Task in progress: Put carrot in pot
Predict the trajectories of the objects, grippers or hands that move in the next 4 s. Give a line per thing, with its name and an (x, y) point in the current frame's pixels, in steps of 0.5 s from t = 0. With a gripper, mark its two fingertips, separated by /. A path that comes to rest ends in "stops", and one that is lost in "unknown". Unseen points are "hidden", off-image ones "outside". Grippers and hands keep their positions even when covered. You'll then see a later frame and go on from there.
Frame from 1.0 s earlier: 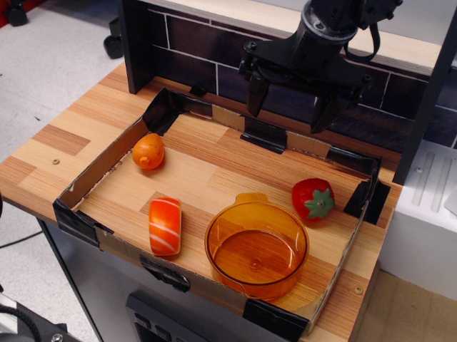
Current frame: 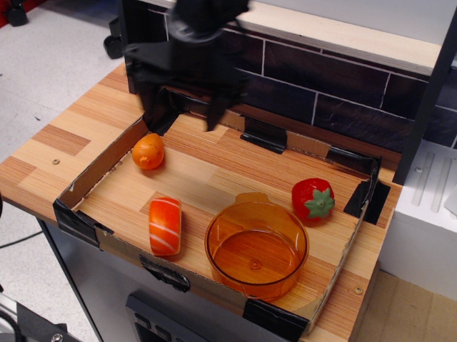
orange toy carrot: (149, 152) (149, 152) (149, 152) (152, 151) (153, 139) (194, 149) (239, 191) (244, 216) (250, 242)
black robot gripper: (151, 118)/(211, 131) (123, 152)/(181, 158) (124, 168)/(181, 170) (131, 163)/(183, 165) (133, 155)/(174, 155) (170, 167)/(220, 169) (211, 207)/(265, 214) (208, 188)/(273, 192) (205, 168)/(281, 170)

